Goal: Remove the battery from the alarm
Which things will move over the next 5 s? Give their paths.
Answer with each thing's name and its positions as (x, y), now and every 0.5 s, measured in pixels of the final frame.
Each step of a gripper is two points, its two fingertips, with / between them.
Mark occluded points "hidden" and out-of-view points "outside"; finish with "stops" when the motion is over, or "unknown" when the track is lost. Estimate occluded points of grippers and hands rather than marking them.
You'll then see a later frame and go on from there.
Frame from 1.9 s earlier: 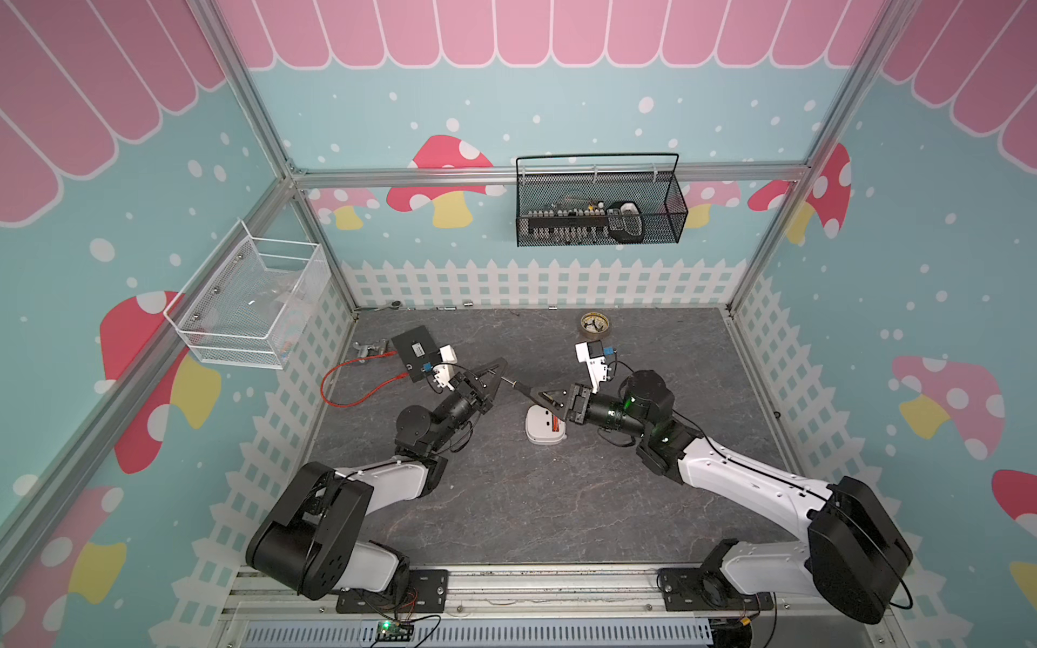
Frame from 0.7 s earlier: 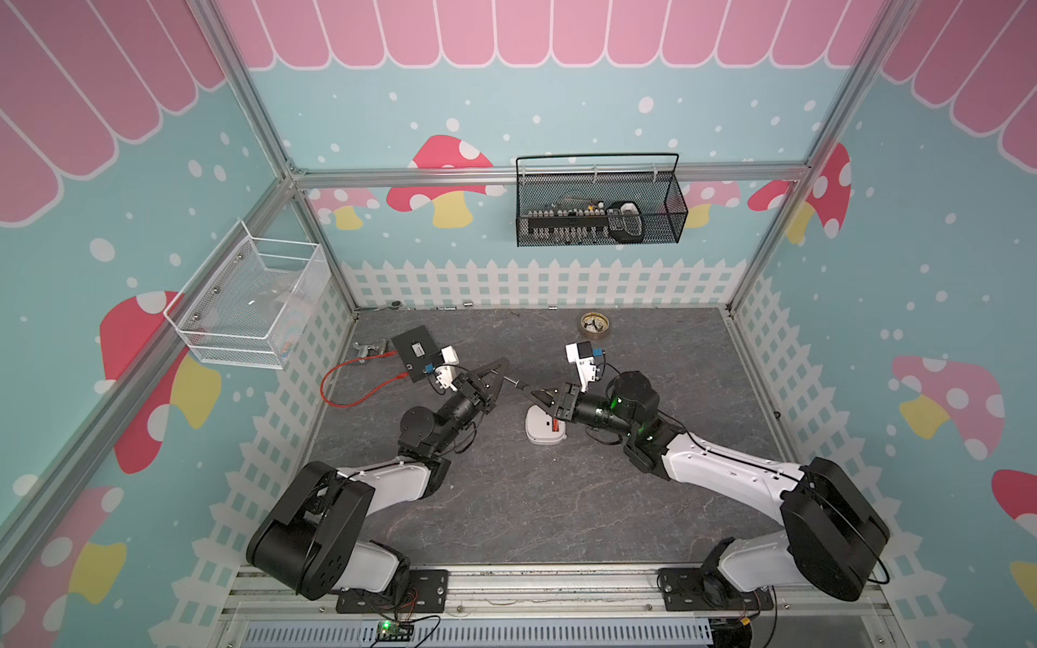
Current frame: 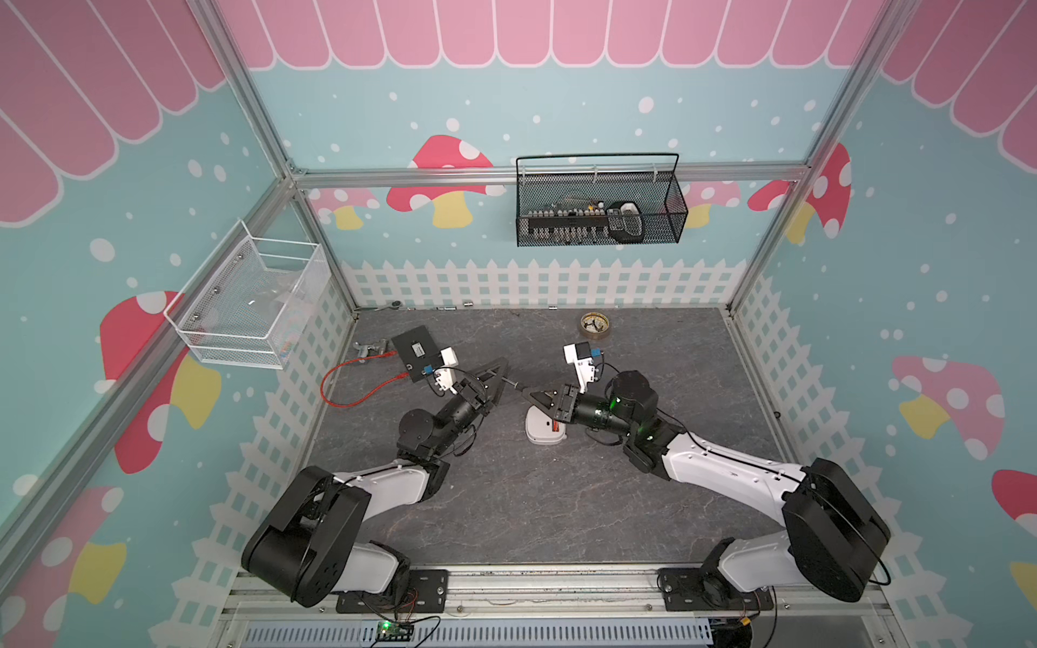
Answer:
black and yellow screwdriver: (528, 390) (528, 387) (527, 390) (533, 390) (596, 346) (627, 352) (632, 352) stops
robot's left gripper: (509, 367)/(506, 361) (477, 366)/(473, 360) (484, 369)/(482, 364) (489, 370)/(488, 361) (536, 376)/(567, 370) (527, 409)/(566, 414) (524, 409)/(563, 418) (532, 411)/(569, 420) (527, 416)/(565, 425) (532, 416)/(567, 431) (540, 415)/(567, 443)
robot's right gripper: (524, 391)/(526, 392) (527, 389)/(529, 390) (525, 394)/(527, 394) (529, 394)/(532, 395) (600, 352)/(607, 353) (627, 356)/(635, 357) (631, 354)/(639, 355) stops

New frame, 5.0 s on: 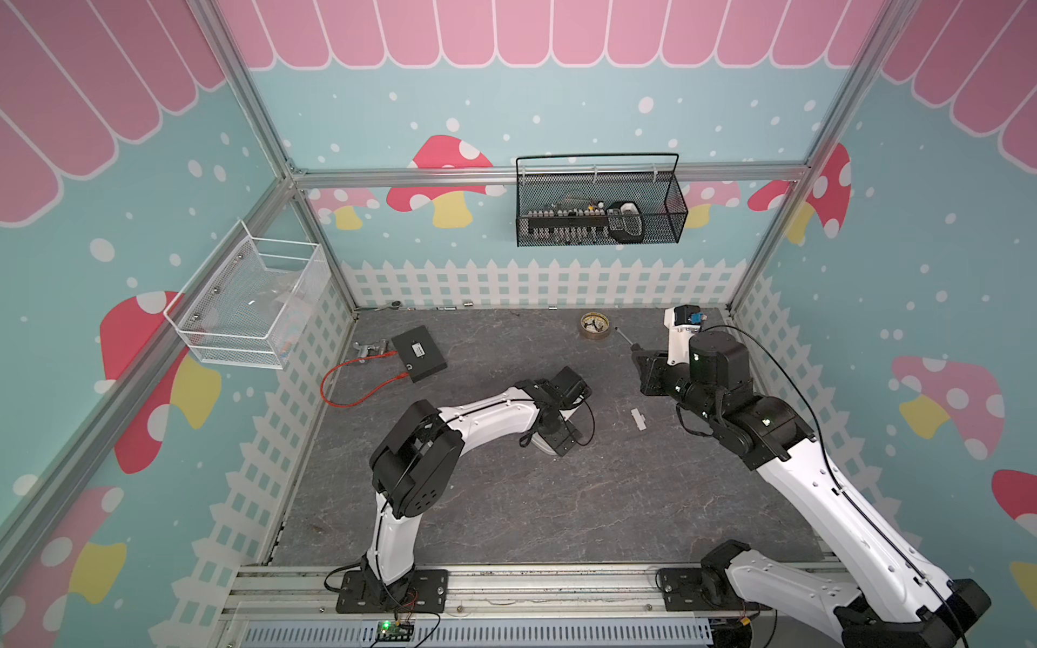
black and yellow screwdriver: (637, 352) (637, 352) (623, 347) (619, 364) (616, 379) (612, 391) (606, 410) (593, 416) (583, 413) stops
robot's left gripper: (540, 415)/(567, 443) (539, 417)/(560, 452) (522, 379)/(538, 387) (541, 419)/(541, 418) (539, 427)/(540, 427) stops
robot's right gripper: (635, 354)/(643, 354) (634, 355)/(642, 355) (625, 349)/(633, 349) (613, 372)/(620, 368) (614, 380)/(620, 376) (611, 392)/(617, 387) (603, 415)/(607, 408) (591, 420)/(593, 412) (581, 415)/(586, 410) (584, 424)/(589, 419) (579, 426)/(585, 421)

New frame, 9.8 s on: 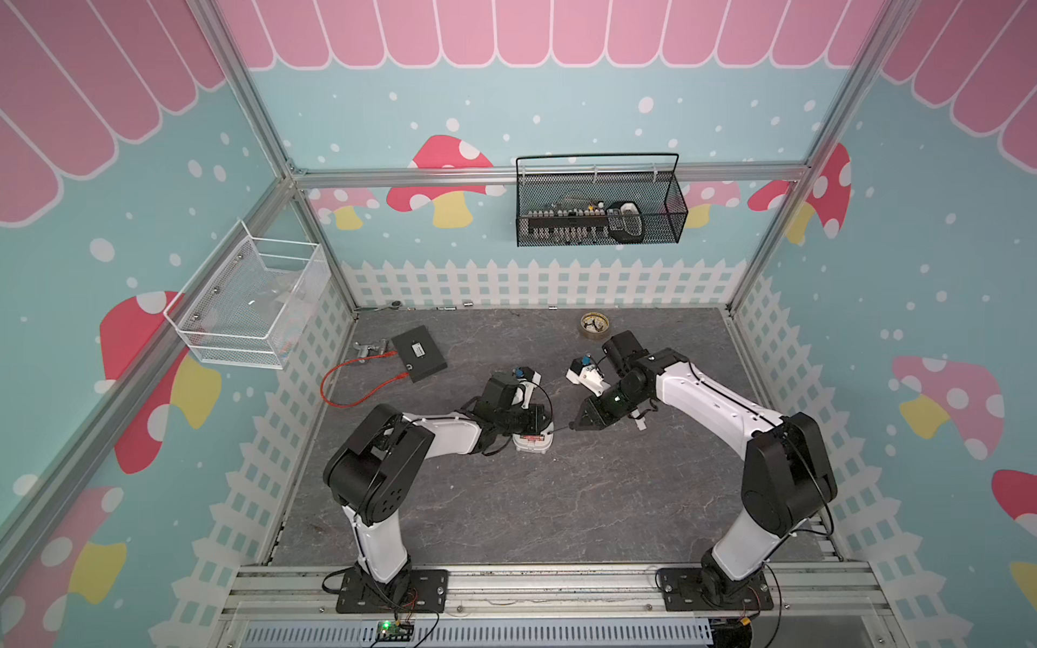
black and yellow screwdriver: (580, 424) (579, 427) (577, 428) (575, 428) (573, 428) (575, 427) (593, 426) (604, 422) (605, 418) (601, 424) (599, 428)
robot's right gripper: (576, 427)/(581, 424) (575, 432)/(579, 429) (574, 431)/(578, 429) (569, 430)/(574, 428) (567, 429)/(571, 427) (569, 432)/(573, 429) (593, 429)/(599, 427) (604, 417)/(610, 418) (602, 411)/(609, 411) (605, 420)/(613, 418) (603, 431)/(610, 430)

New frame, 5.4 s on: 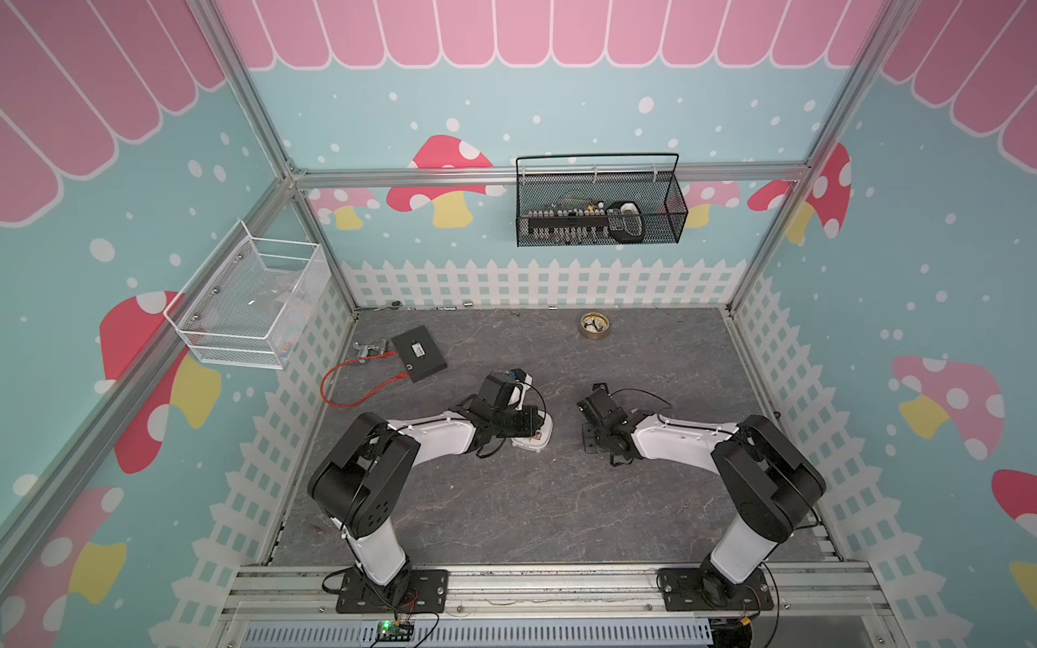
robot's left gripper: (541, 422)/(542, 422) (541, 422)/(542, 422) (530, 403)/(533, 403) (498, 423)/(498, 422) (509, 429)/(510, 428) (515, 439)/(516, 439) (500, 422)/(501, 422) (497, 409)/(498, 409) (503, 405)/(504, 405) stops
robot's right gripper: (593, 438)/(605, 437) (591, 450)/(613, 446) (596, 402)/(622, 400) (570, 440)/(571, 440) (554, 442)/(555, 441) (547, 431)/(547, 431) (557, 391)/(571, 374) (561, 361)/(568, 322) (560, 378)/(562, 340) (548, 400)/(542, 366) (545, 421)/(539, 395)

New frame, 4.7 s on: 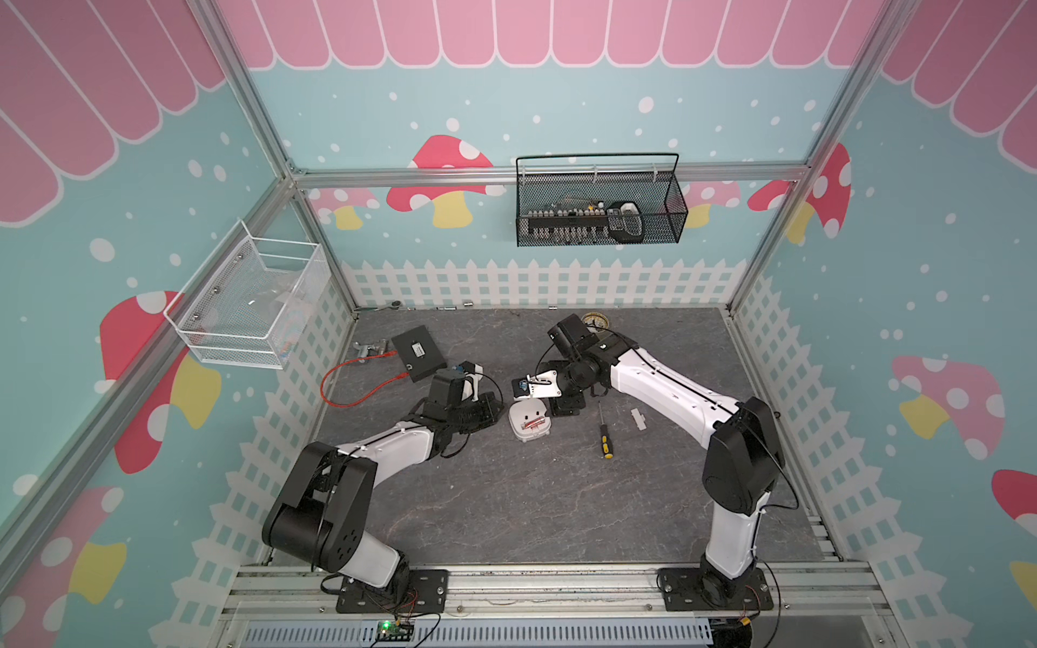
robot's right gripper: (548, 414)/(541, 384) (545, 426)/(538, 401) (543, 424)/(538, 405) (544, 419)/(540, 404) (545, 424)/(542, 409) (545, 424)/(542, 411) (544, 423)/(542, 413) (543, 422)/(542, 415) (543, 422)/(542, 417) (544, 418)/(543, 415) (547, 416)/(545, 402)

